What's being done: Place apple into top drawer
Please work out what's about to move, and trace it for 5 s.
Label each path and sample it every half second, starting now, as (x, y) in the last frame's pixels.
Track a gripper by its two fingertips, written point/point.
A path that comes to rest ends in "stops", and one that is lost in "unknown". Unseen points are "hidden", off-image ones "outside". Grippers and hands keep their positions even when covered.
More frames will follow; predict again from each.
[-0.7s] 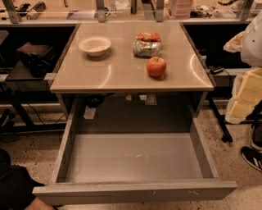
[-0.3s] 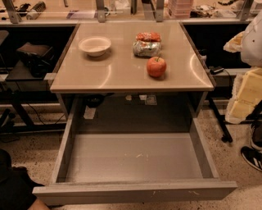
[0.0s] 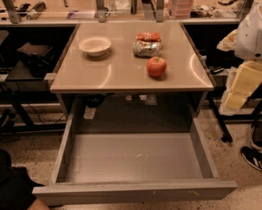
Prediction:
red apple: (156, 67) (156, 67) (156, 67) (156, 67) (156, 67) (156, 67) (156, 67) (156, 67) (156, 66) (161, 65) (171, 64)
robot gripper: (225, 112)/(218, 48) (200, 88)/(196, 40) (185, 71)/(188, 27) (179, 62)/(187, 16) (169, 70)/(179, 29) (156, 77)/(163, 48) (151, 79)/(157, 55) (150, 77)/(155, 58) (150, 75)/(152, 62) (155, 74)/(157, 60) (163, 75)/(167, 57)

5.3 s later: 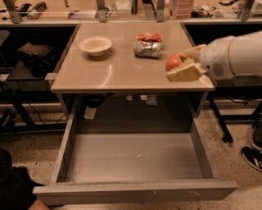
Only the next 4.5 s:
red apple: (178, 65) (186, 84) (179, 91) (165, 106) (151, 122) (143, 134) (148, 139) (151, 142) stops
robot gripper: (168, 77)/(175, 58) (176, 95)/(183, 76) (169, 101)/(177, 83) (156, 117)/(164, 97) (143, 133)/(151, 112) (135, 145)/(144, 124) (140, 149)/(148, 129) (143, 153)/(150, 132) stops

